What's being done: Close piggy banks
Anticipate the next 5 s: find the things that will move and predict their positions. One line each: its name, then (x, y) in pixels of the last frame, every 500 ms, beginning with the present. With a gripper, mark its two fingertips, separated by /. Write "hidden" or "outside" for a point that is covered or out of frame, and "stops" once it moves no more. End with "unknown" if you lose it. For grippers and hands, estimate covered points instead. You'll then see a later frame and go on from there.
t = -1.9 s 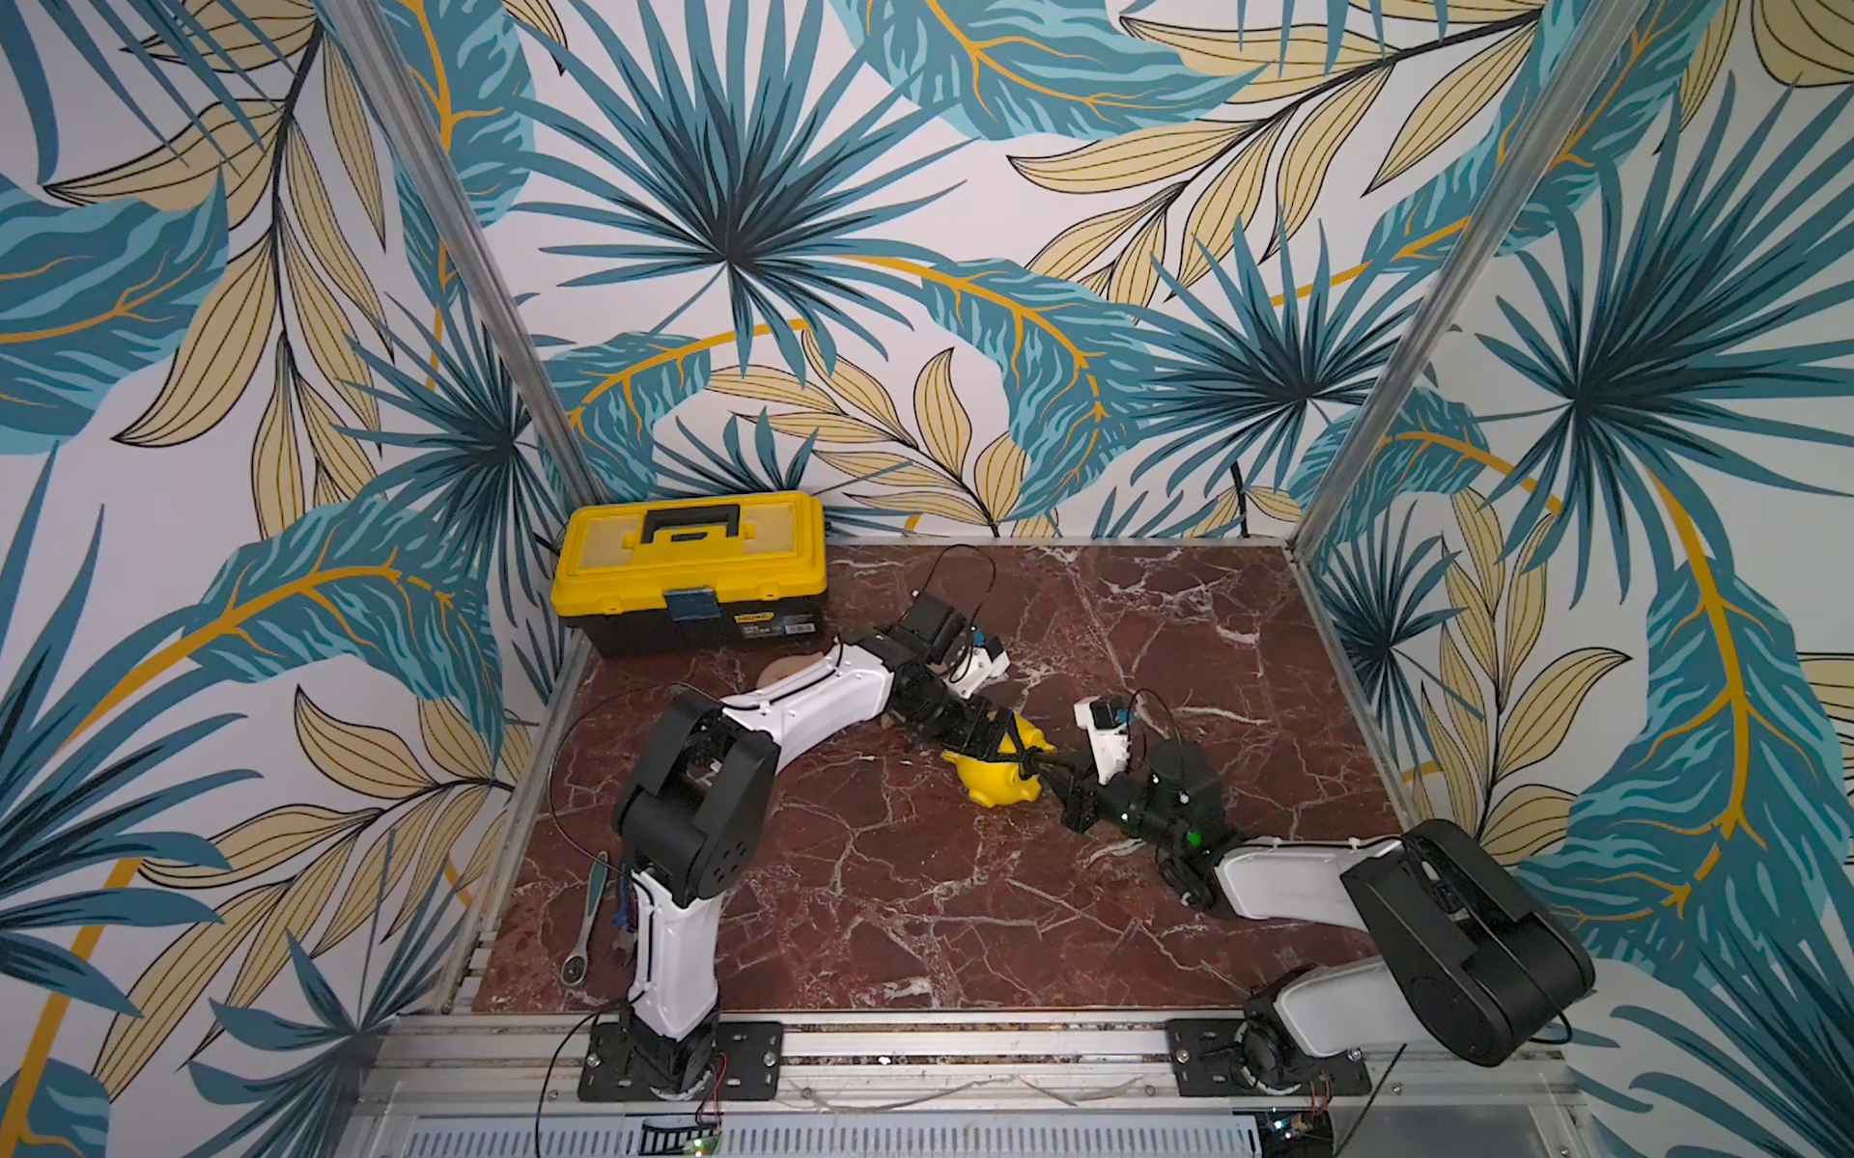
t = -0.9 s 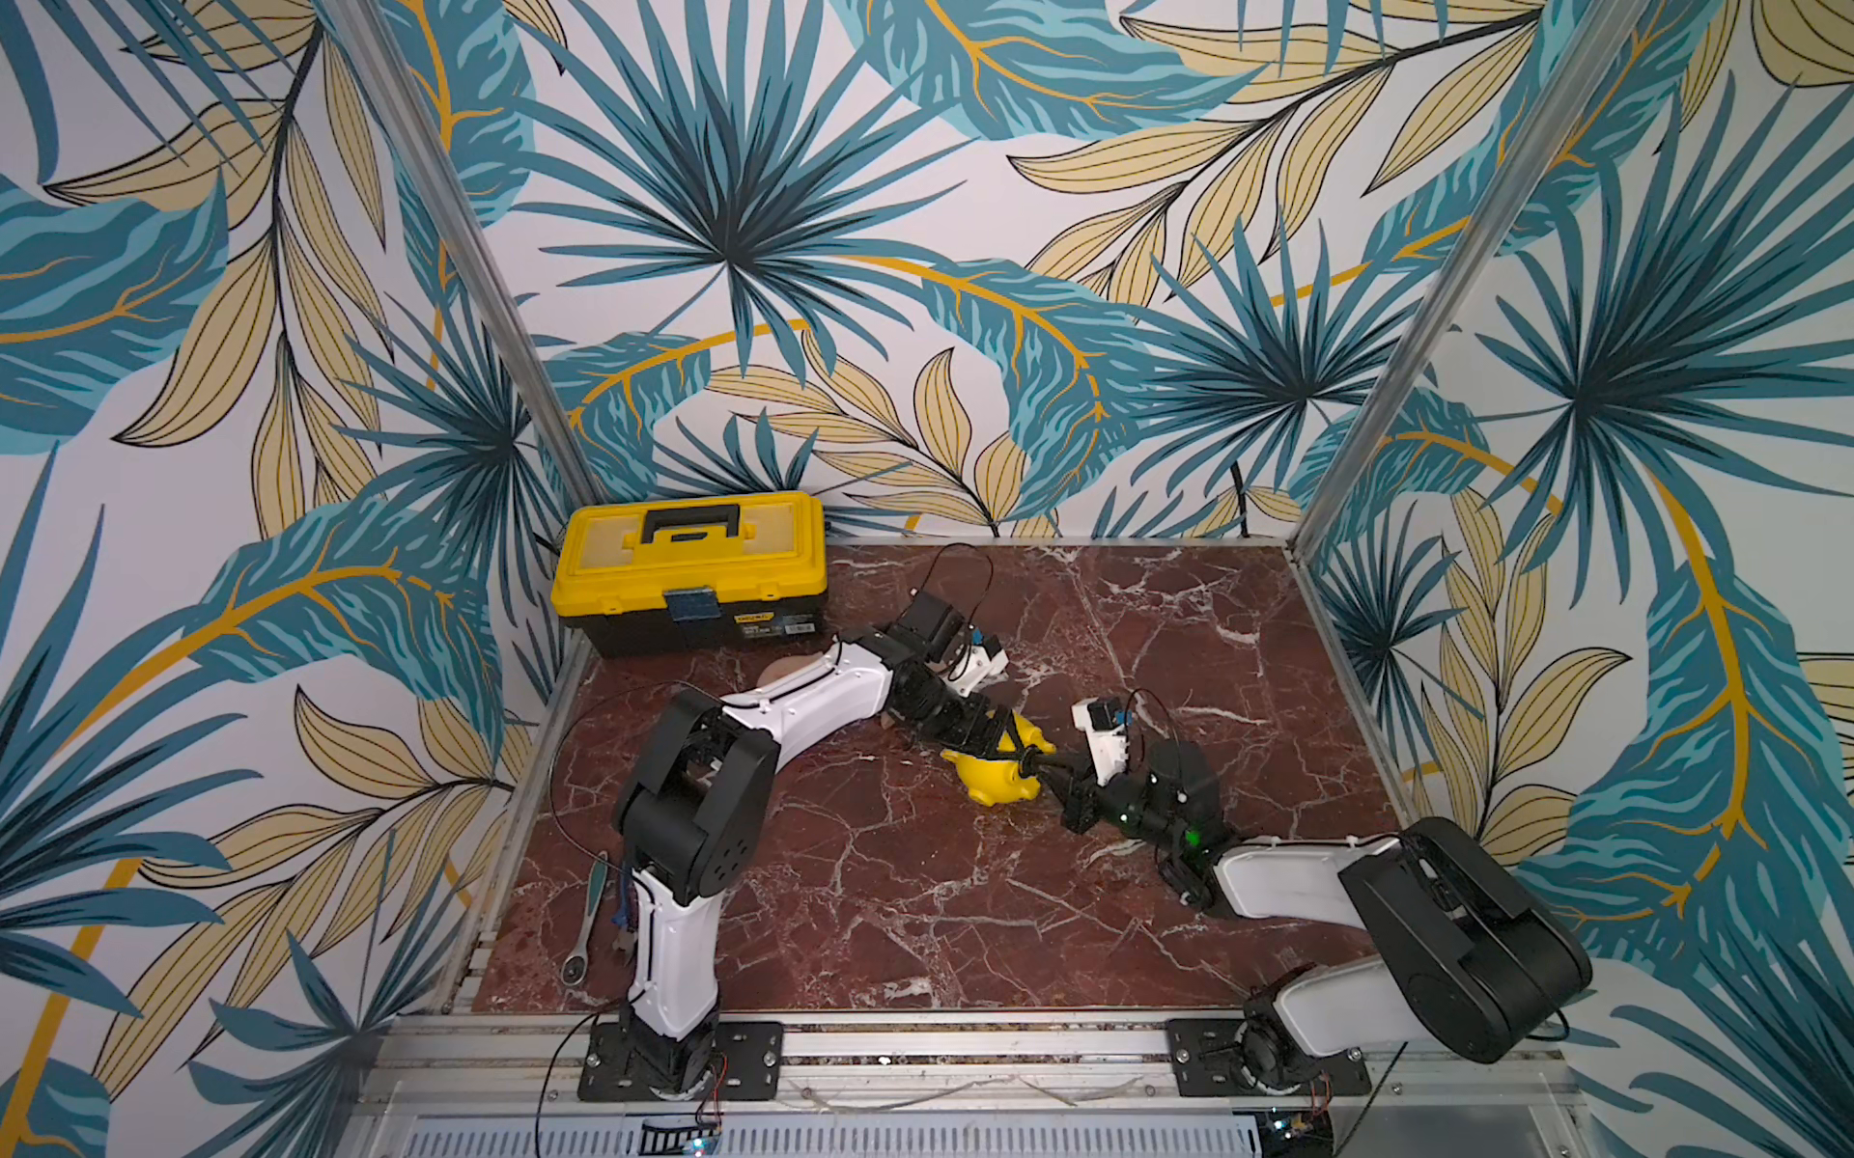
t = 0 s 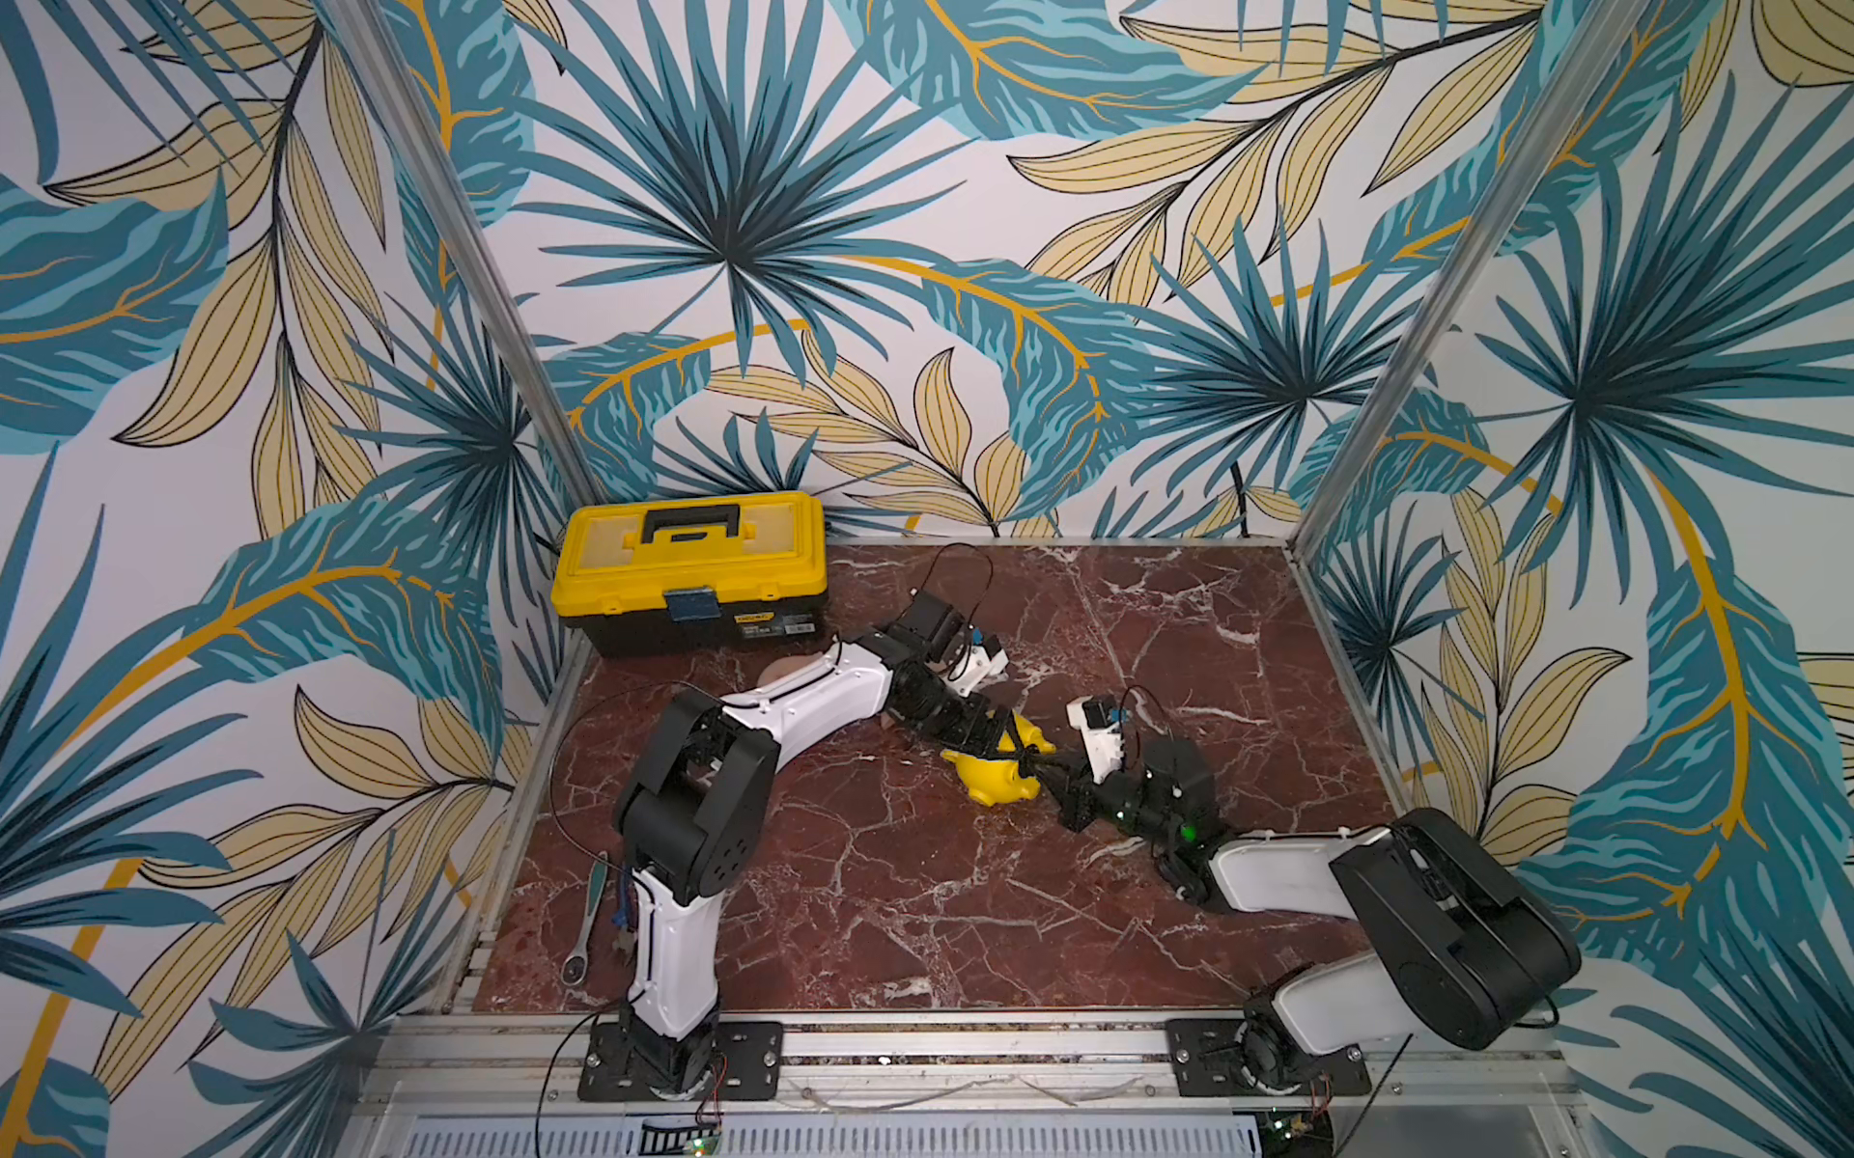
yellow piggy bank: (997, 758) (996, 758) (995, 757) (994, 756) (991, 750) (991, 749) (992, 746) (997, 744) (1008, 737) (1013, 717) (1003, 694)
robot's left gripper: (969, 744)/(1019, 757) (969, 744)/(1019, 757) (967, 743)/(1018, 755) (967, 742)/(1017, 754) (963, 739)/(1013, 750) (962, 737)/(1014, 747) (967, 734)/(1020, 745) (968, 733)/(1021, 744) (984, 726)/(1041, 736) (984, 696)/(1044, 699) (973, 681)/(1038, 683)
robot's right gripper: (1029, 761)/(1030, 761) (1028, 759)/(1028, 758) (1026, 757)/(1026, 756) (1022, 756)/(1023, 755) (1018, 749)/(1018, 749) (1020, 745)/(1020, 745) (1026, 743)/(1027, 743) (1027, 740)/(1029, 743) (1055, 742)/(1073, 756) (1091, 749)/(1115, 763) (1106, 742)/(1137, 758)

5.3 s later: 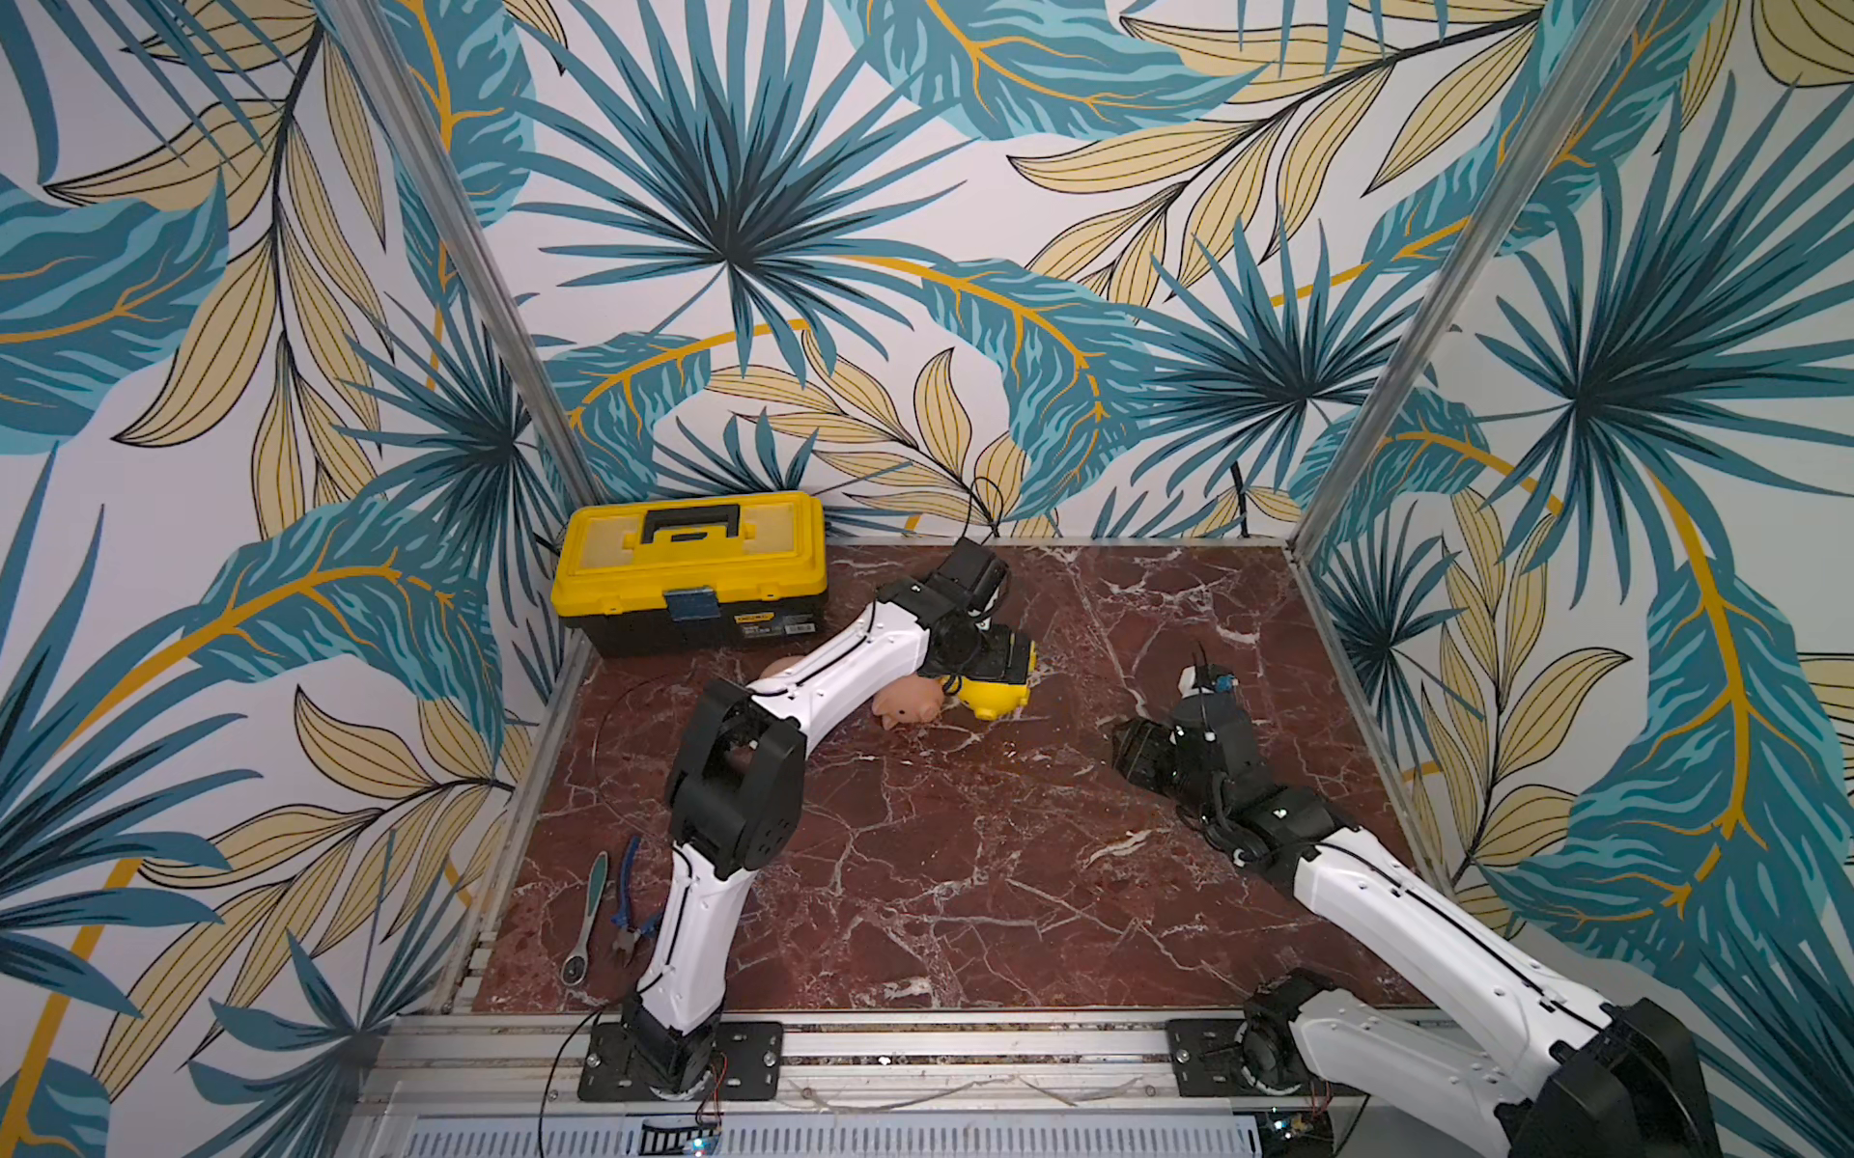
yellow piggy bank: (997, 680) (1004, 693) (1012, 707) (1019, 712) (1024, 714) (1025, 718) (1025, 718) (1025, 719) (1024, 727) (1022, 743) (1021, 795)
robot's left gripper: (956, 661)/(1023, 665) (949, 622)/(1019, 625) (976, 690)/(1042, 694) (985, 696)/(1052, 696) (995, 699)/(1061, 705) (996, 700)/(1060, 711) (996, 702)/(1058, 712) (998, 699)/(1061, 716) (1003, 696)/(1058, 727) (1013, 688)/(1063, 726) (1027, 658)/(1079, 696)
robot's right gripper: (1117, 730)/(1159, 746) (1133, 715)/(1181, 732) (1137, 712)/(1183, 732) (1088, 718)/(1127, 739) (1075, 665)/(1104, 691) (1057, 675)/(1068, 688) (1058, 675)/(1065, 687) (1054, 680)/(1073, 701) (1045, 685)/(1068, 699) (1048, 704)/(1073, 718) (1053, 730)/(1080, 744)

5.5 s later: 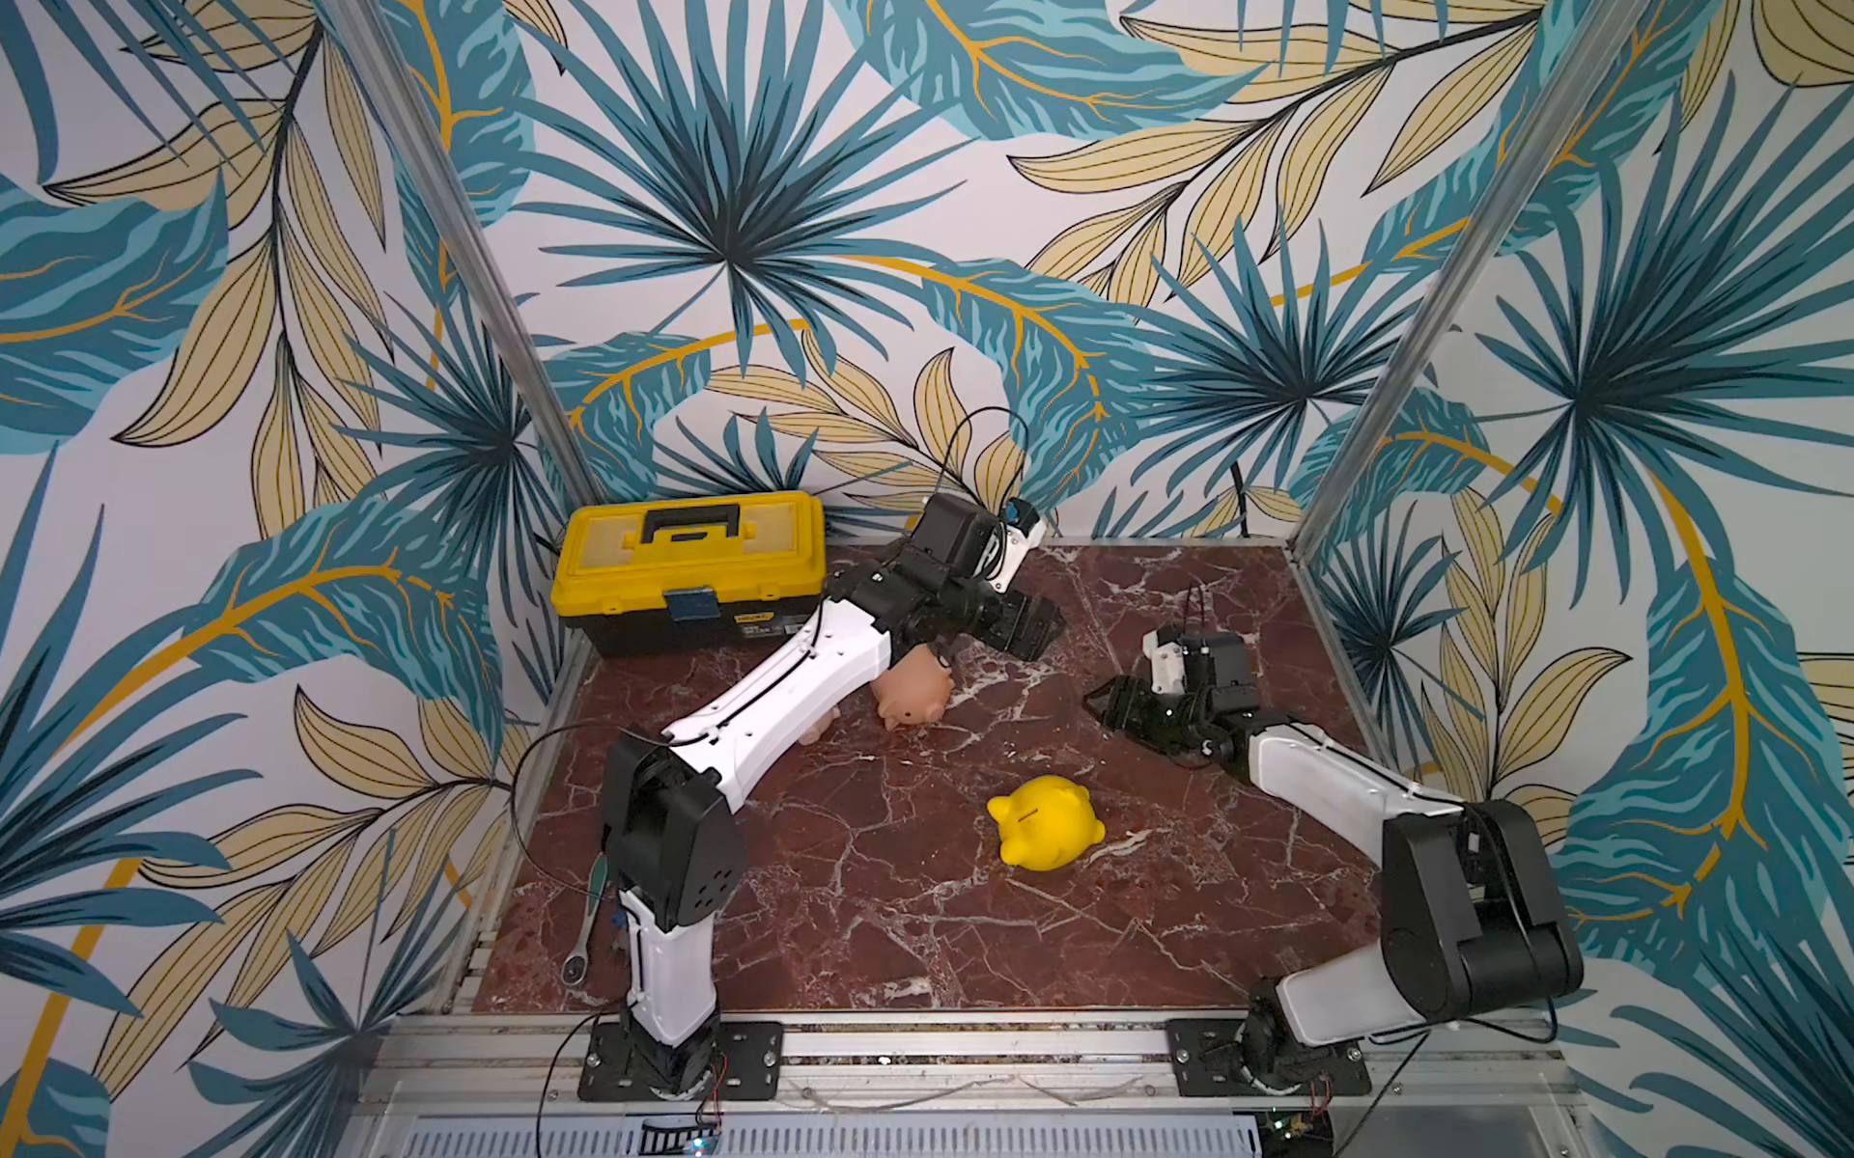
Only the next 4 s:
yellow piggy bank: (1046, 822) (1046, 822) (1053, 825) (1050, 768) (1038, 706) stops
robot's left gripper: (999, 595)/(1062, 627) (1011, 705)/(1067, 757) (1012, 785)/(1061, 849) (999, 774)/(1051, 830) (992, 693)/(1053, 728) (953, 612)/(1027, 642) (647, 676)/(726, 654) (643, 712)/(718, 693) (672, 697)/(745, 688)
robot's right gripper: (1084, 702)/(1115, 717) (1112, 689)/(1148, 707) (1125, 699)/(1164, 718) (1132, 701)/(1171, 720) (1139, 701)/(1179, 721) (1154, 700)/(1199, 722) (1213, 708)/(1287, 737) (1218, 700)/(1293, 723) (1200, 693)/(1272, 712)

